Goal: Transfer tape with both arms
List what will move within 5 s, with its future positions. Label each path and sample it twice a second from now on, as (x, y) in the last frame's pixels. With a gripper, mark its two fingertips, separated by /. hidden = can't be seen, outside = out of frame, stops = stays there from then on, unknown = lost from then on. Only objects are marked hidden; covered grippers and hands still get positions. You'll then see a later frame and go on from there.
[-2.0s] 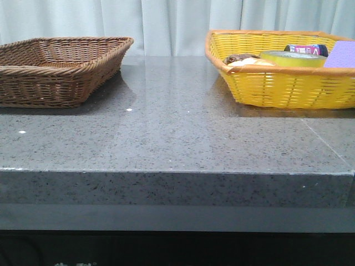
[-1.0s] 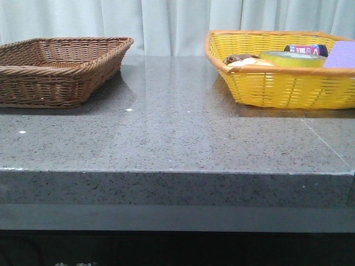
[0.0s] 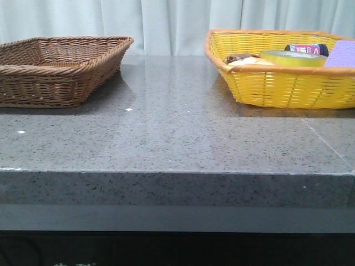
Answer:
yellow tape roll: (293, 67) (293, 67) (293, 67) (293, 67) (293, 67) (293, 67) (293, 67) (293, 67) (295, 57) (286, 9) (193, 21)
right gripper: outside outside outside outside outside (316, 38)/(353, 35) (300, 56)/(338, 51) (306, 59)/(321, 59) (309, 59)/(318, 59) outside outside

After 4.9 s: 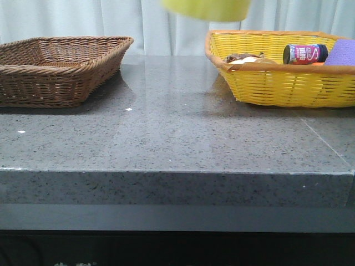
yellow tape roll: (206, 2) (145, 91) (145, 113) (145, 114) (145, 114) (145, 114) (145, 114) (145, 114) (145, 114) (145, 114) (151, 112)
left gripper: outside outside outside outside outside outside outside outside (79, 92)/(146, 76) (97, 107)/(152, 94) (115, 109)/(139, 99)
right gripper: outside (167, 72)/(180, 71) (166, 92)/(178, 87) outside outside outside outside outside outside outside outside

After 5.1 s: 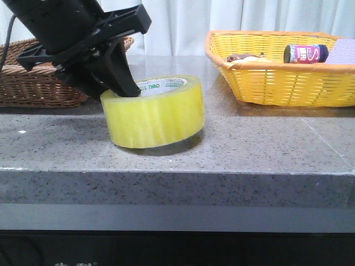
yellow tape roll: (153, 112) (133, 1) (93, 29) (52, 56) (37, 67) stops
left gripper: (118, 109)/(136, 99) outside outside (0, 39)/(27, 29) outside outside outside outside outside outside outside

